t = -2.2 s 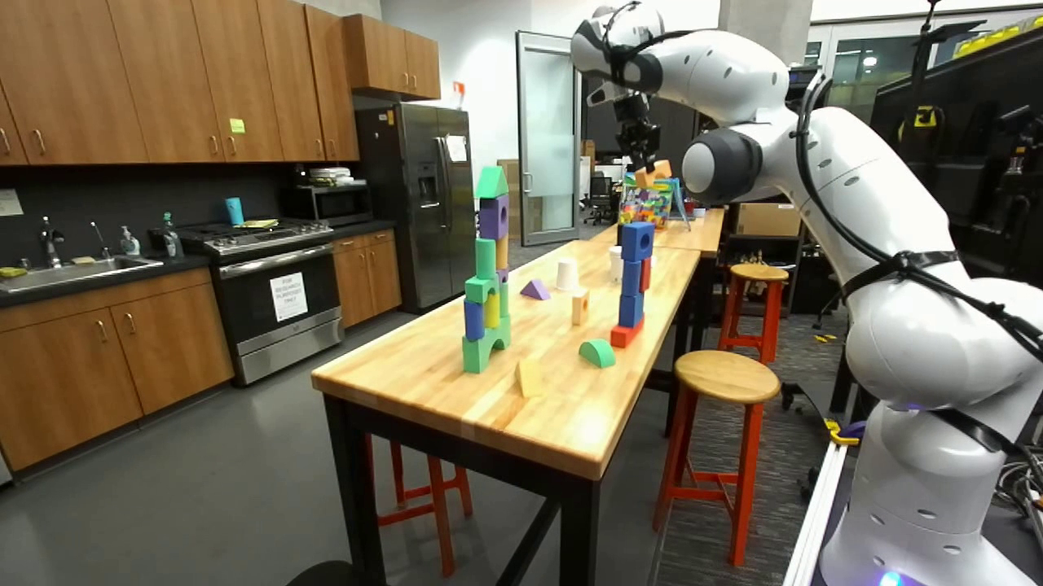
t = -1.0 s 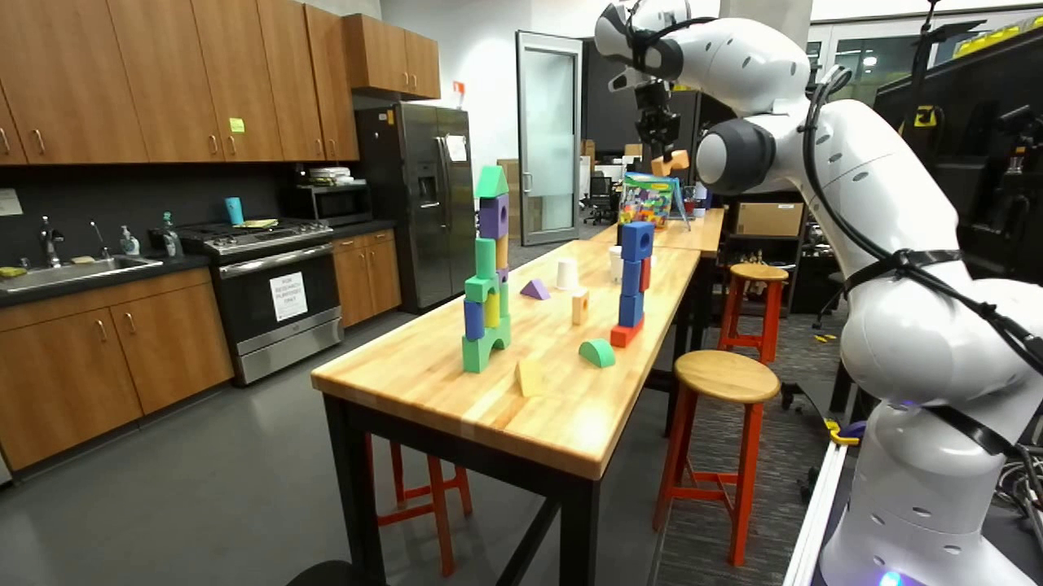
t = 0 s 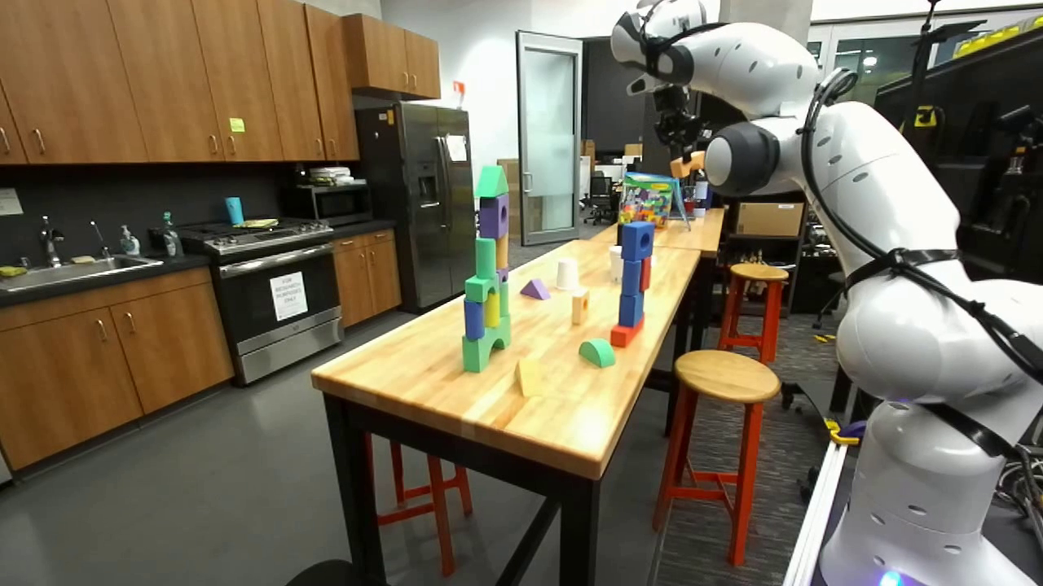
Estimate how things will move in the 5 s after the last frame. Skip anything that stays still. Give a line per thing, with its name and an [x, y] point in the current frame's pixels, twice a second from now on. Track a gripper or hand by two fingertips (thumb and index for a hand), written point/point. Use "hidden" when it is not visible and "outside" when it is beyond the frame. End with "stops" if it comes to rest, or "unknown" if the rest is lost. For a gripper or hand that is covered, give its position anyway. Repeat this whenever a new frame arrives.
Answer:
orange arch block: [688, 164] [704, 177] [720, 190] [740, 166] [751, 119] [725, 103] [706, 114] [700, 121] [698, 127] [681, 142] [667, 150]
gripper: [676, 164]/[686, 164] [708, 170]/[718, 169] [718, 186]/[727, 185] [733, 167]/[745, 167] [751, 115]/[767, 114] [708, 98]/[725, 96] [685, 110]/[701, 110] [689, 119]/[703, 120] [688, 123]/[702, 123] [672, 140]/[683, 137] [655, 145]/[665, 142]

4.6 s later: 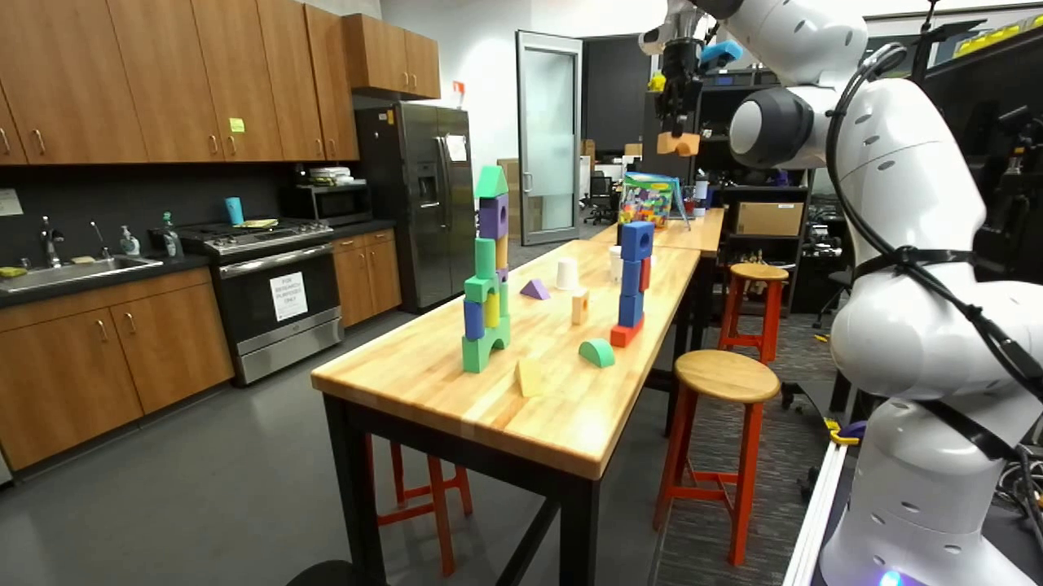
orange arch block: [678, 145] [664, 151] [654, 157] [647, 161] [646, 162] [645, 165] [645, 168] [645, 171] [641, 173] stops
gripper: [666, 141]/[676, 138] [652, 147]/[662, 144] [637, 158]/[648, 155] [634, 159]/[645, 156] [634, 159]/[645, 156] [633, 165]/[644, 162] [632, 168]/[644, 165] [632, 169]/[644, 166] [628, 172]/[640, 169] stops

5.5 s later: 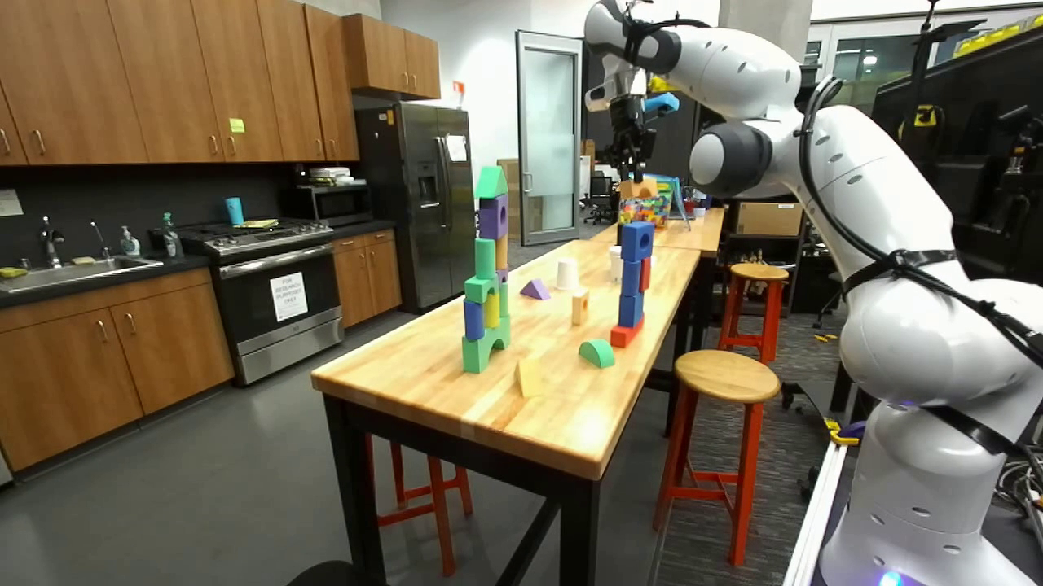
gripper: [626, 187]/[638, 184] [630, 189]/[643, 186] [636, 191]/[650, 187] [636, 192]/[651, 188] [634, 195]/[648, 191] [632, 196]/[646, 191] [629, 196]/[643, 192] [628, 199]/[642, 193] [627, 199]/[642, 194] [627, 201]/[641, 195] [625, 208]/[639, 202]

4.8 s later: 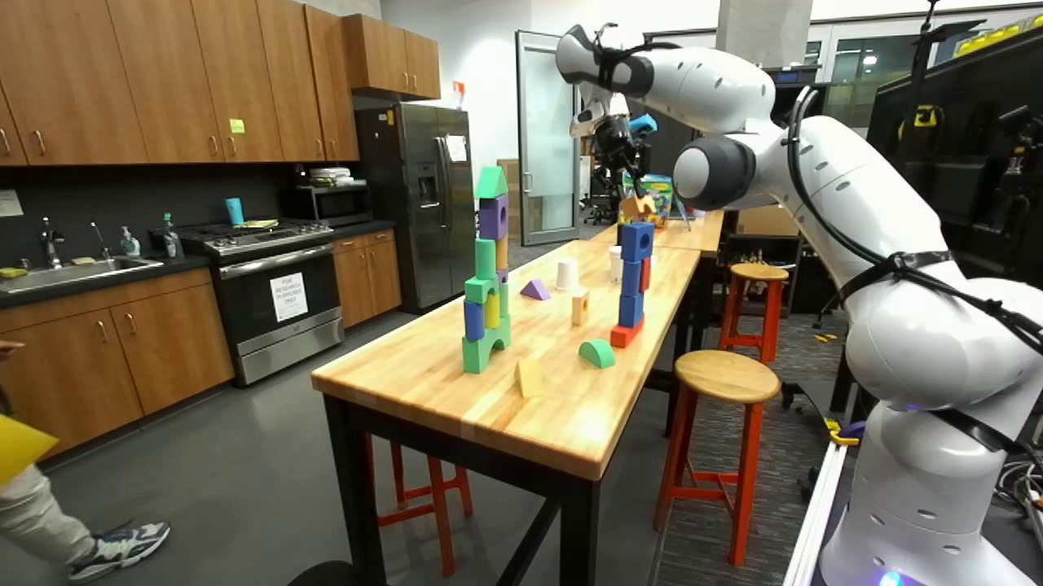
yellow folder: [7, 449] [211, 336] [231, 334] [373, 257] [416, 203] [470, 213] [517, 221] hidden hidden hidden hidden
hand on the right: outside [217, 316]/[220, 324] [230, 319]/[230, 330] [372, 251]/[375, 257] [422, 207]/[425, 212] outside outside outside outside outside outside
hand on the left: outside outside [3, 225]/[26, 238] [178, 203]/[203, 190] [303, 192]/[315, 182] outside outside outside outside outside outside

